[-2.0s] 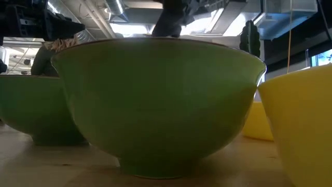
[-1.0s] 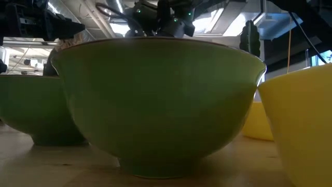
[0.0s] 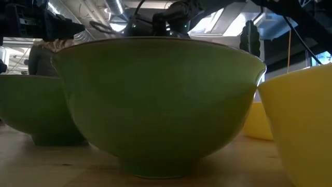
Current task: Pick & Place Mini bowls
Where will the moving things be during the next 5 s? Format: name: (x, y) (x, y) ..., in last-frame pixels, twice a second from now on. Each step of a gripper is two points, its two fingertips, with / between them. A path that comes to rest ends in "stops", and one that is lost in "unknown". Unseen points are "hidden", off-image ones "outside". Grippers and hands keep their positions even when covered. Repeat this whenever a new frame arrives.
green ceramic bowl: hidden hidden hidden (175, 2) hidden (284, 0) (297, 9) (308, 22) (304, 30) (285, 28) (222, 13)
robot's right gripper: (128, 110)/(127, 110) (130, 88)/(129, 89) (146, 36)/(145, 36) outside outside outside (294, 11)/(293, 13) (287, 31)/(286, 33) (284, 43)/(283, 44) (266, 30)/(266, 31) (207, 17)/(207, 18)

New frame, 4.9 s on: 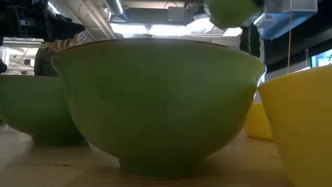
green ceramic bowl: (232, 7) (188, 33) hidden hidden hidden hidden hidden hidden hidden hidden hidden
robot's right gripper: (215, 13)/(215, 14) (184, 35)/(184, 35) (175, 59)/(175, 60) (177, 75)/(177, 75) (175, 84)/(175, 84) (176, 85)/(176, 85) (176, 89)/(176, 89) (174, 92)/(175, 92) (174, 92)/(175, 92) (171, 89)/(173, 91) (166, 58)/(167, 61)

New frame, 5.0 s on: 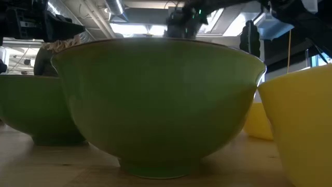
robot's right gripper: (166, 58)/(167, 61) outside outside outside outside outside outside (257, 0)/(257, 0) (236, 37)/(234, 38) (264, 81)/(250, 83) (273, 105)/(253, 104)

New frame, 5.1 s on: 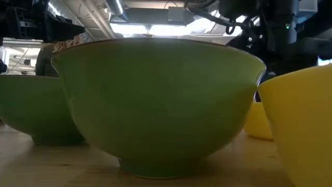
yellow plastic bowl: (267, 121) (269, 120) (269, 112) (268, 69) (266, 27) (269, 12) (273, 16) (278, 19) (249, 16) (204, 9) (188, 5)
robot's right gripper: (273, 109)/(253, 108) (265, 120)/(251, 118) (257, 118)/(257, 118) (245, 94)/(244, 94) (242, 32)/(241, 32) (256, 17)/(255, 18) (263, 18)/(263, 19) (262, 27)/(262, 27) (255, 3)/(255, 3) (200, 6)/(200, 6) (190, 2)/(190, 2)

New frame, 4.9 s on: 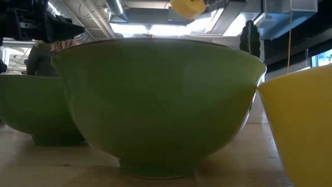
robot's right gripper: outside (194, 33)/(194, 33) (196, 66)/(196, 66) (196, 81)/(196, 81) (196, 84)/(196, 84) (200, 91)/(200, 91) (198, 91)/(199, 90) (198, 84)/(199, 83) (194, 82)/(194, 82) stops

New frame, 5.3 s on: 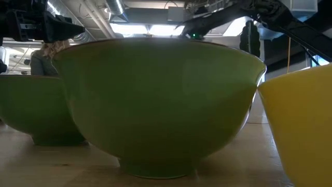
robot's right gripper: (200, 92)/(200, 92) (196, 87)/(196, 87) (201, 85)/(201, 85) (204, 92)/(204, 92) (196, 75)/(196, 75) outside outside outside (274, 0)/(273, 1) (271, 7)/(271, 8) (271, 13)/(270, 14)

